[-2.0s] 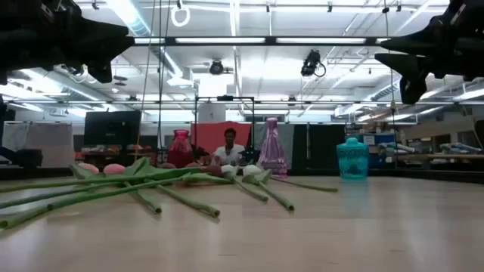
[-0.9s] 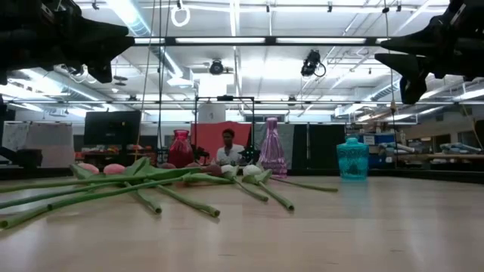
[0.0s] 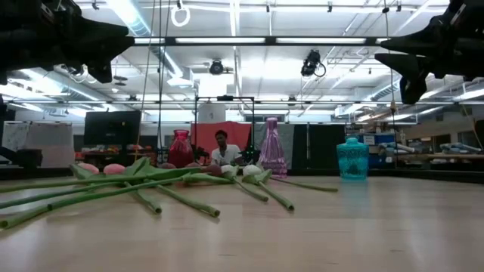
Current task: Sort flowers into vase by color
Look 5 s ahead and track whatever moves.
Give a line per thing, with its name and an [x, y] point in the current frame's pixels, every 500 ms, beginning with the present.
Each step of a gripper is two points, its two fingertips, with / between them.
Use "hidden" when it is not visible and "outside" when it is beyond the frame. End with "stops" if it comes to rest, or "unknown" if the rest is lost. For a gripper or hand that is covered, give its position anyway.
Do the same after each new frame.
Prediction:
dark red tulip: [147, 184] [147, 184] [147, 184] [147, 184] [147, 184] [147, 184] [146, 184] [138, 183] [138, 183] [136, 179] [200, 126]
dark red tulip: [113, 183] [113, 183] [113, 183] [113, 183] [113, 183] [113, 183] [113, 183] [113, 183] [113, 183] [121, 181] [127, 180]
pink tulip: [168, 190] [168, 190] [168, 190] [168, 190] [168, 190] [168, 190] [166, 190] [157, 189] stops
white tulip: [240, 182] [240, 182] [240, 182] [240, 182] [240, 182] [240, 182] [240, 182] [240, 182] [240, 182] [247, 183] [257, 184]
robot's left gripper: [134, 41]/[128, 32] [132, 25]/[125, 16] [159, 49]/[159, 41] [196, 109]/[199, 101] [160, 130]/[170, 123] [168, 154]/[181, 147] [185, 176]/[199, 174] [182, 163]/[195, 163] [171, 169]/[183, 170] [174, 183]/[175, 184] [202, 130]/[202, 130]
robot's right gripper: [380, 47]/[375, 58] [375, 50]/[372, 60] [382, 26]/[379, 36] [365, 50]/[363, 58] [352, 59]/[349, 65] [341, 55]/[339, 62] [338, 63]/[336, 68] [339, 65]/[336, 70] stops

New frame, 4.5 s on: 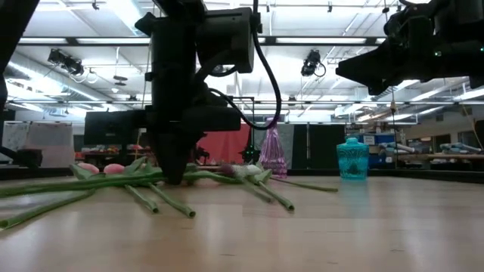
dark red tulip: [136, 179] [200, 126] [264, 74] [289, 54] [286, 53] [278, 60] [278, 82] [280, 92] stops
dark red tulip: [121, 181] [127, 180] [134, 179] stops
white tulip: [247, 183] [257, 184] [267, 185] [271, 185] stops
white tulip: [264, 185] [272, 186] [281, 187] stops
white tulip: [284, 181] [292, 180] [301, 180] stops
robot's left gripper: [174, 183]/[175, 184] [202, 130]/[202, 130] [283, 65]/[283, 65] [291, 56]/[291, 56] [286, 43]/[286, 43] [281, 55]/[281, 55] [277, 84]/[279, 83] [258, 88]/[265, 85] [214, 120]/[223, 114] [171, 166]/[184, 164] [166, 171]/[177, 172]
robot's right gripper: [338, 66]/[335, 72] [338, 68]/[335, 73] [340, 68]/[336, 74] [340, 71]/[337, 77] [340, 82]/[337, 87] [340, 81]/[337, 86] stops

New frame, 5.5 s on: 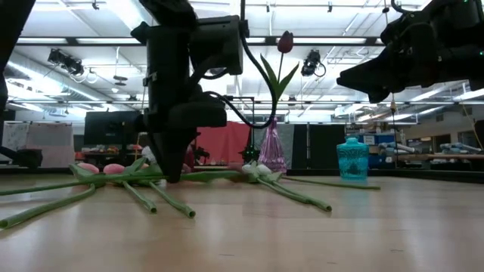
dark red tulip: [155, 178] [194, 148] [220, 124] [218, 109] [242, 80] [261, 68] [265, 75] [274, 83] [277, 90] stops
white tulip: [284, 187] [293, 187] [299, 187] stops
white tulip: [304, 180] [311, 179] [316, 178] stops
robot's left gripper: [173, 181]/[174, 182] [212, 125]/[212, 125] [229, 127]/[229, 127] [215, 110]/[215, 110] [251, 68]/[251, 68] [263, 51]/[263, 51] [265, 62]/[265, 62] [279, 83]/[280, 82] [260, 89]/[268, 87] [182, 140]/[193, 136] [167, 165]/[179, 167]
robot's right gripper: [340, 76]/[336, 82] [342, 79]/[339, 83] [346, 77]/[343, 82] [347, 80]/[343, 86] [346, 77]/[343, 82] [346, 77]/[343, 83] [346, 77]/[343, 83] [347, 78]/[343, 84] [348, 81]/[344, 86] [348, 81]/[344, 87] [347, 71]/[343, 77]

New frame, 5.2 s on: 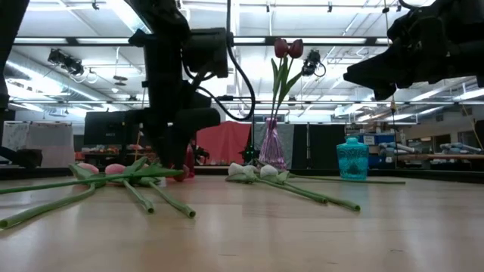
dark red tulip: [104, 178] [104, 178] [106, 176] [131, 152] [184, 102] [237, 52] [254, 45] [258, 57] [266, 83] [265, 91] [265, 91]
pink tulip: [127, 184] [127, 184] [122, 183] [113, 181] stops
robot's left gripper: [168, 165]/[179, 168] [171, 166]/[176, 168] [171, 173]/[179, 175] [203, 141]/[204, 141] [254, 36]/[255, 36] [247, 3]/[247, 3] [245, 6]/[245, 5] [249, 10]/[249, 10] [267, 56]/[268, 56] [252, 61]/[265, 59] [183, 116]/[203, 107]

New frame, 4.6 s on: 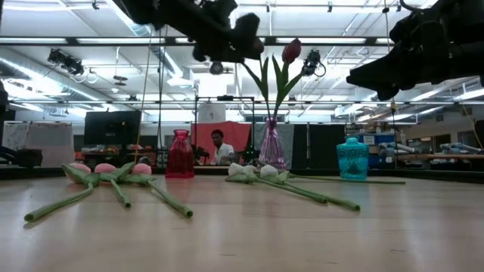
pink tulip: [155, 187] [155, 187] [155, 187] [152, 187] [146, 187] [123, 184] [141, 137] [172, 78] [184, 63] [185, 76] [187, 88]
pink tulip: [113, 181] [113, 181] [113, 181] [111, 181] [110, 181] [75, 180] [67, 179] stops
pink tulip: [75, 190] [75, 190] [75, 190] [75, 190] [76, 190] [48, 181] [42, 178] stops
robot's left gripper: [244, 61]/[259, 58] [157, 124]/[178, 117] [121, 149]/[142, 145] [129, 180]/[150, 176] [128, 187]/[143, 186] [151, 180]/[152, 180] [190, 123]/[190, 123] [183, 39]/[183, 39] [184, 37]/[184, 37] [192, 50]/[192, 50] [184, 75]/[189, 74]

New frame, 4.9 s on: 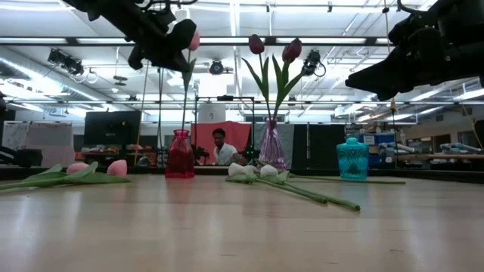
pink tulip: [186, 87] [192, 92] [198, 97] [202, 102] stops
pink tulip: [67, 179] [67, 179] [67, 179] [67, 179] [67, 179] [79, 175] [122, 140] [180, 70] [188, 64] [192, 77] [192, 96]
robot's left gripper: [187, 71]/[189, 70] [175, 66]/[184, 62] [104, 105]/[122, 98] [96, 155]/[115, 157] [111, 167]/[127, 172] [109, 177]/[116, 180] [186, 113]/[187, 113] [195, 30]/[195, 30] [197, 24]/[197, 24] [204, 41]/[204, 41] [190, 68]/[197, 68]

